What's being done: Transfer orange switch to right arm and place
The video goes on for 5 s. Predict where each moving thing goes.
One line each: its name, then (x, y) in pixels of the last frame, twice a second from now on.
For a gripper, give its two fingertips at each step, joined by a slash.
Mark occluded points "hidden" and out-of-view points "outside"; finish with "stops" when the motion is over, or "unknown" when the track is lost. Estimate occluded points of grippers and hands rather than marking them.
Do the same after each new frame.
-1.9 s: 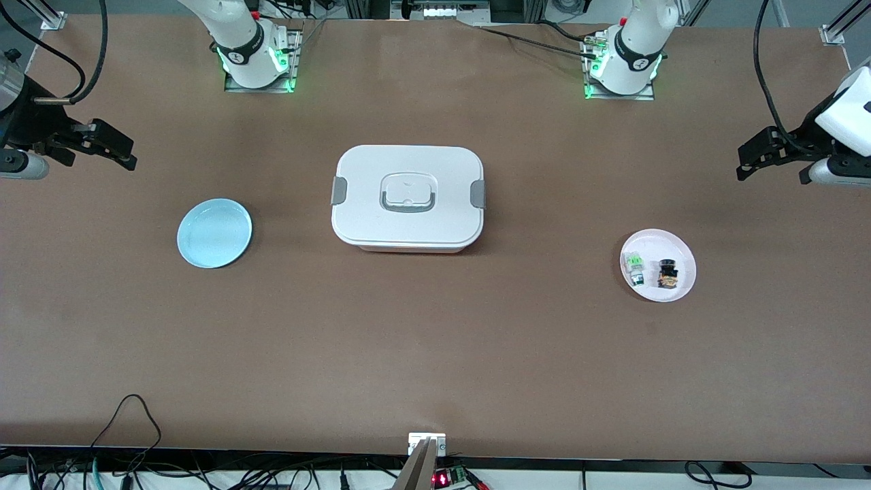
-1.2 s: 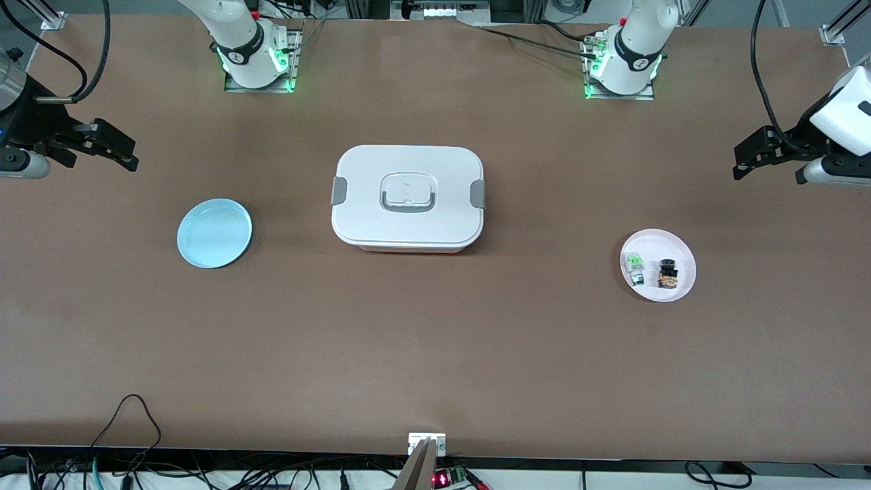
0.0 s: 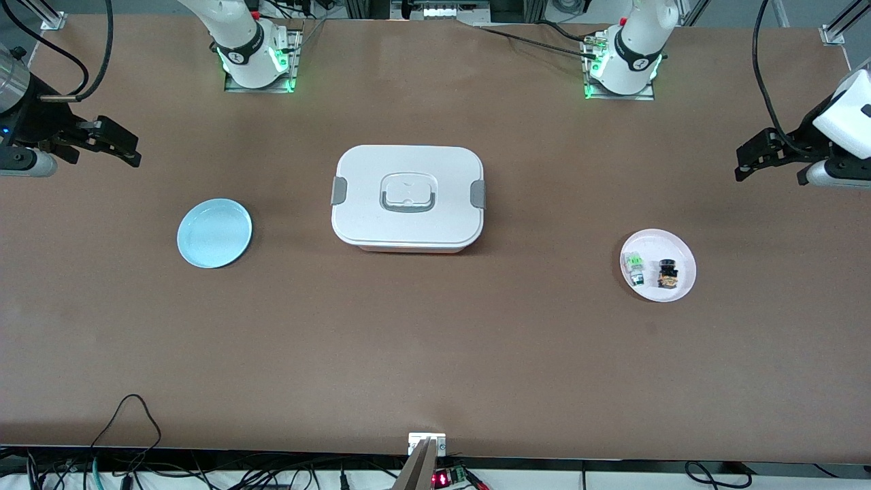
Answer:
orange and black switch: (667, 274) (667, 274) (667, 274) (667, 274) (667, 274) (667, 274) (667, 274) (667, 274) (667, 274) (667, 274) (643, 264)
robot's left gripper: (739, 176)/(796, 180) (744, 180)/(801, 182) (735, 185)/(789, 188) (708, 183)/(758, 189) (687, 204)/(726, 224) (678, 221)/(702, 253) (672, 243)/(686, 278) (667, 253)/(674, 288) (665, 256)/(670, 290) (663, 262)/(666, 288) (650, 259)/(655, 285)

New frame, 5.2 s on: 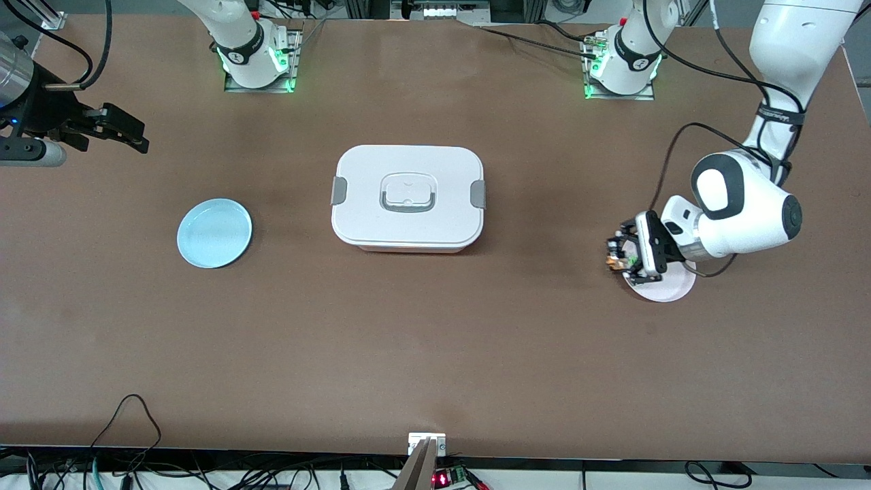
orange and black switch: (615, 253) (522, 222) (432, 167) (394, 134) (372, 125) stops
robot's left gripper: (610, 244)/(615, 272) (515, 205)/(517, 238) (424, 145)/(421, 185) (389, 111)/(386, 156) (363, 108)/(368, 153) (358, 103)/(363, 148) (358, 102)/(363, 148) (358, 102)/(363, 148) (358, 102)/(363, 148) (358, 103)/(363, 148) (361, 94)/(367, 153)
robot's right gripper: (85, 143)/(142, 145) (101, 140)/(154, 140) (169, 114)/(192, 99) (218, 120)/(215, 103) (276, 137)/(274, 126) (340, 128)/(338, 120) (370, 125)/(367, 121) (380, 122)/(376, 121) stops

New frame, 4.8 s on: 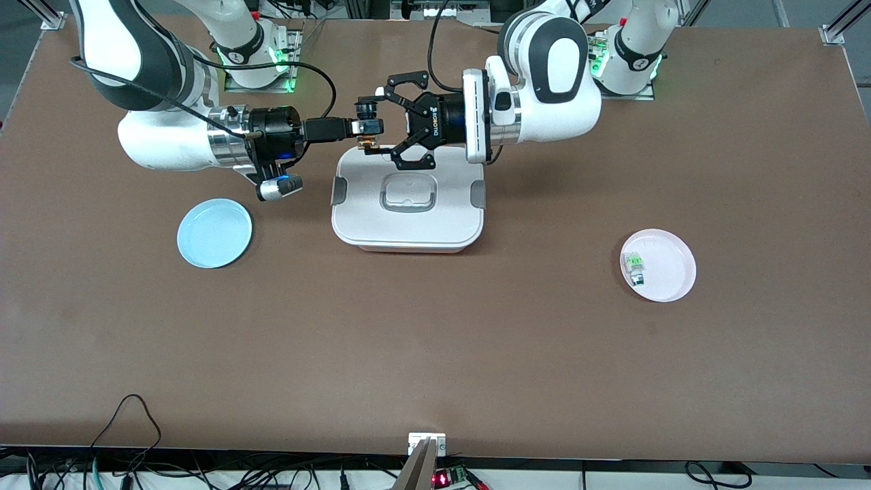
orange and black switch: (366, 122) (364, 127) (339, 140) (298, 159) (239, 175) (198, 198) (195, 219) (202, 229) (211, 236) stops
robot's left gripper: (358, 102)/(364, 149) (375, 106)/(384, 167) (485, 201)/(505, 256) (603, 256)/(633, 306) (689, 258)/(726, 299) (721, 234)/(767, 264) (720, 191)/(773, 205) (735, 177)/(790, 173) (739, 176)/(795, 173) (736, 186)/(793, 186) (738, 184)/(795, 184)
robot's right gripper: (385, 123)/(383, 124) (383, 127)/(380, 127) (357, 141)/(359, 138) (301, 162)/(313, 154) (235, 181)/(248, 168) (193, 205)/(202, 188) (189, 227)/(196, 211) (196, 244)/(203, 230) (202, 245)/(209, 230) (201, 246)/(211, 225) (195, 258)/(213, 226)

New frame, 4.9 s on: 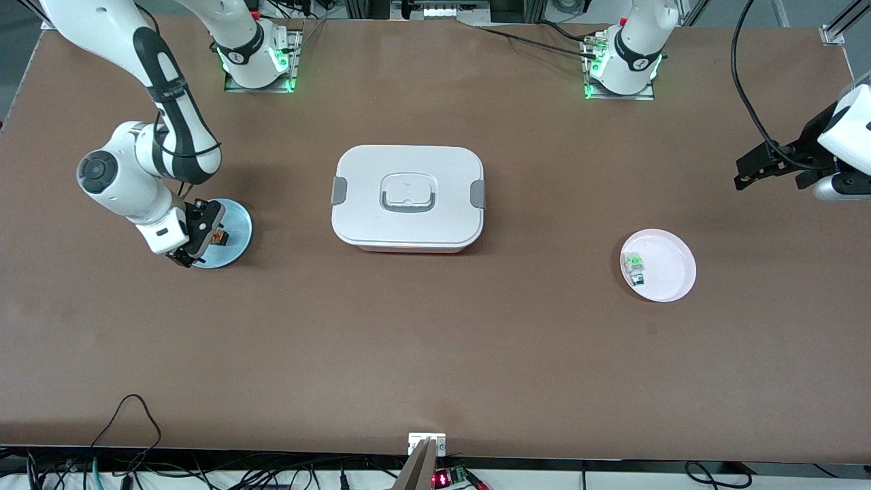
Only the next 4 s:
robot's left gripper: (738, 184)/(795, 184) (743, 183)/(800, 183) (745, 182)/(802, 182) (755, 182)/(813, 182) stops
robot's right gripper: (196, 257)/(213, 224) (181, 254)/(208, 222) (152, 231)/(191, 207) (111, 190)/(162, 176) (75, 154)/(132, 145) (73, 141)/(129, 142) (68, 145)/(125, 146) (59, 142)/(117, 144) unknown

